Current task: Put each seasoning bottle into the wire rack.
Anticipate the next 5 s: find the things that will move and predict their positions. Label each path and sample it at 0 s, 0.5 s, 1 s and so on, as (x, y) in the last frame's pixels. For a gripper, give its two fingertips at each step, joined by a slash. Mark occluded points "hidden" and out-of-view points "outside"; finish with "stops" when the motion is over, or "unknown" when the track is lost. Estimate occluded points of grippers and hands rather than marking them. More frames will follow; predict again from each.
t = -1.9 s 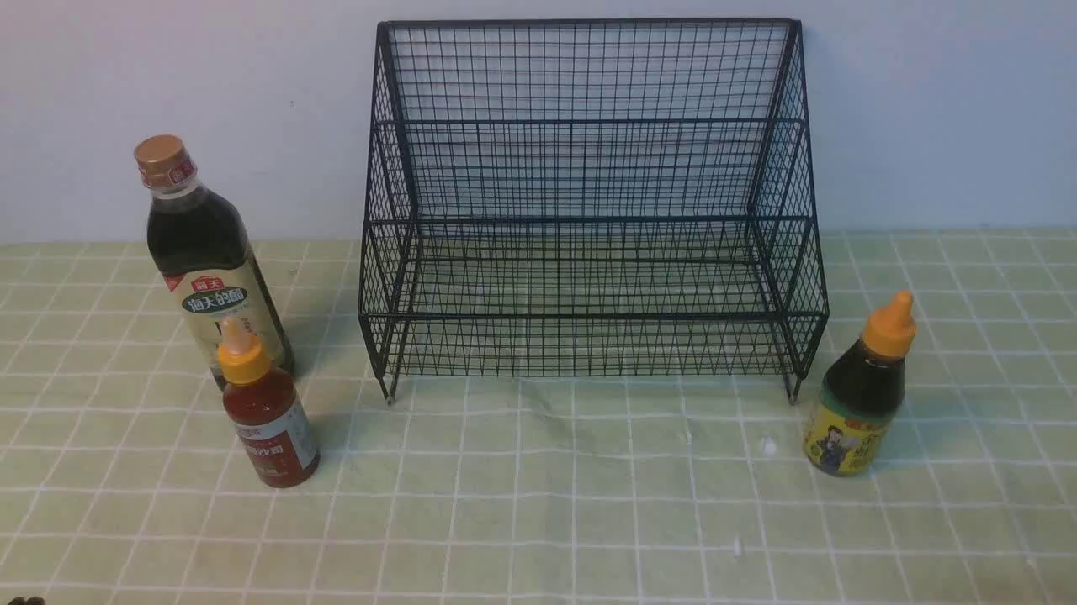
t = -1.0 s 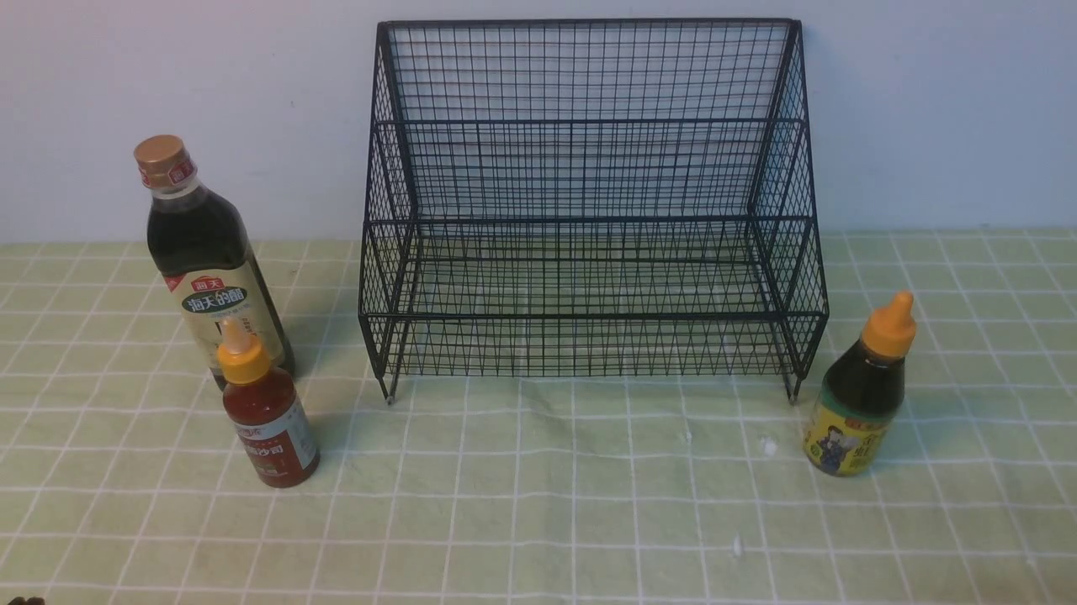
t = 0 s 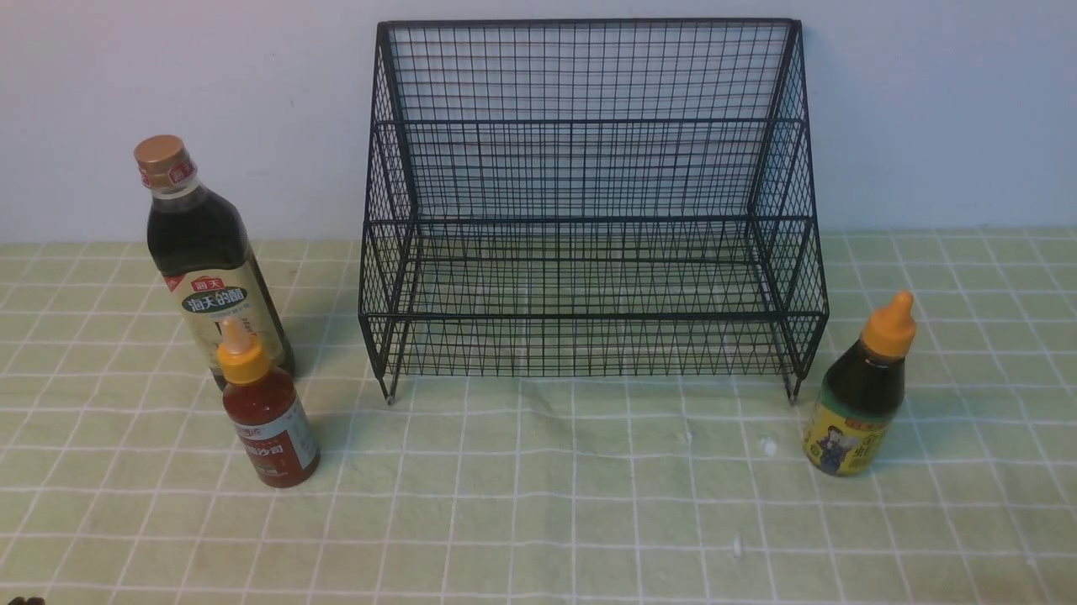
red sauce squeeze bottle: (266, 412) (266, 412) (266, 412) (266, 412) (266, 412) (266, 412) (266, 412) (266, 412) (266, 412) (274, 400) (351, 322)
robot's left gripper: outside outside outside outside outside (84, 393)/(84, 393) (219, 385)/(242, 393) (205, 344)/(264, 364) (231, 344)/(287, 360) (253, 369)/(288, 379) (338, 206)/(377, 218)

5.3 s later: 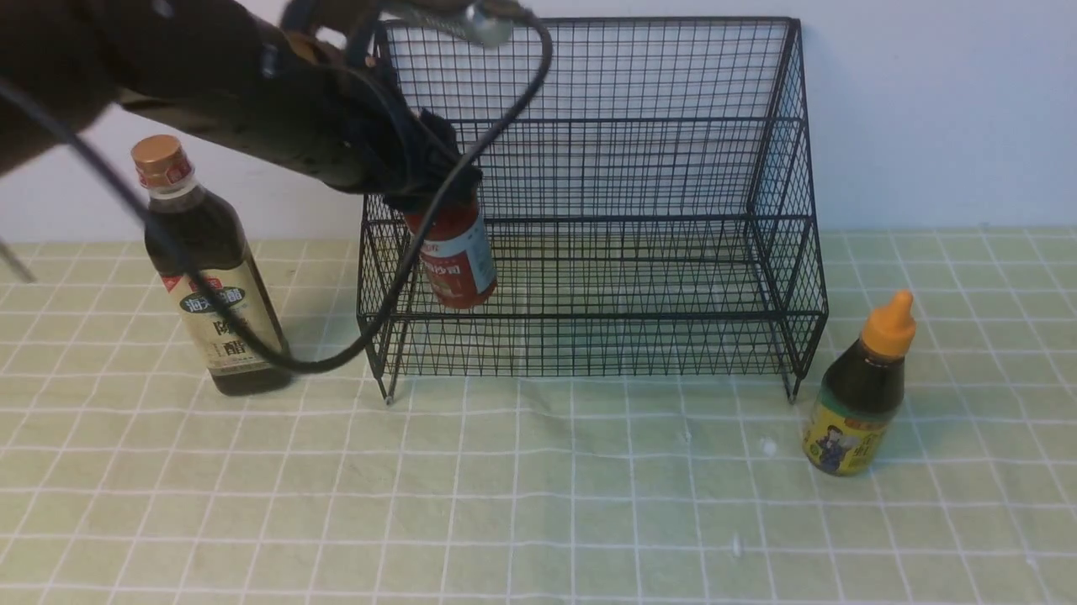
red sauce squeeze bottle: (448, 234) (450, 272) (461, 285) (471, 287) stops
tall dark vinegar bottle: (212, 276) (212, 276) (212, 276) (212, 276) (212, 276) (212, 276) (197, 257) (172, 227) (229, 176) (343, 110) (419, 101)
robot's left gripper: (429, 168)/(465, 184) (451, 216)/(483, 230) (451, 216)/(493, 235) (344, 78)/(367, 86) (43, 88)/(49, 88) (129, 114)/(223, 134) (154, 160)/(230, 177) (169, 174)/(211, 184) outside outside outside

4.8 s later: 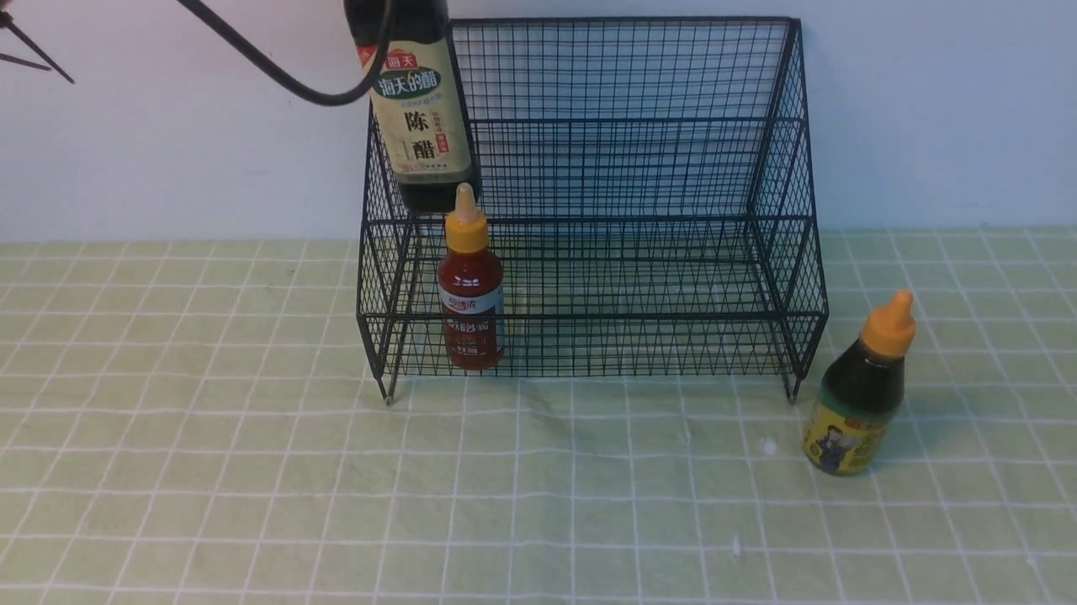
tall dark vinegar bottle: (411, 71) (433, 146) (451, 158) (470, 169) (481, 176) stops
dark sauce bottle with yellow label: (860, 393) (860, 393) (860, 393) (860, 393) (861, 393) (863, 392) (848, 368) (804, 308) (761, 248) (741, 209) (756, 202)
robot's left gripper: outside (417, 14)/(454, 20) (424, 50)/(460, 56) outside outside (131, 162)/(131, 162) (104, 200)/(104, 200) (98, 167)/(98, 167) (93, 185)/(93, 185) (74, 183)/(74, 183) (68, 182)/(68, 182)
robot's right gripper: outside outside outside outside (949, 270)/(997, 270) (859, 333)/(931, 319) (879, 312)/(919, 305) (761, 44)/(801, 36) (715, 125)/(751, 117) (718, 121)/(753, 112) (731, 106)/(767, 96)

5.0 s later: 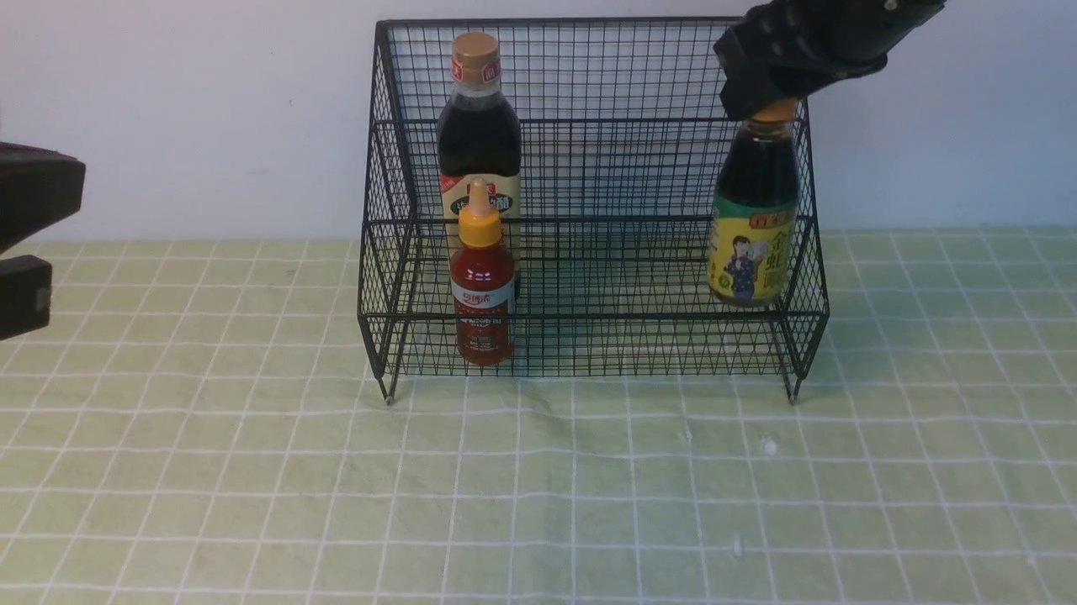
dark sauce bottle with yellow label: (756, 202) (742, 203) (727, 205) (718, 238) (707, 281) (696, 279) stops
robot's left gripper: (68, 182)/(68, 182) (67, 183)/(67, 183) (67, 183)/(67, 183) (69, 198)/(69, 198) (69, 212)/(69, 212) (70, 212)/(70, 212) (70, 212)/(70, 212) (70, 213)/(70, 213) (94, 219)/(94, 219) (142, 303)/(142, 303) outside
robot's right gripper: (731, 106)/(767, 96) (699, 120)/(733, 111) (702, 110)/(736, 96) (705, 141)/(738, 127) (696, 221)/(728, 208) (687, 222)/(723, 215) (701, 149)/(771, 133) outside outside outside outside

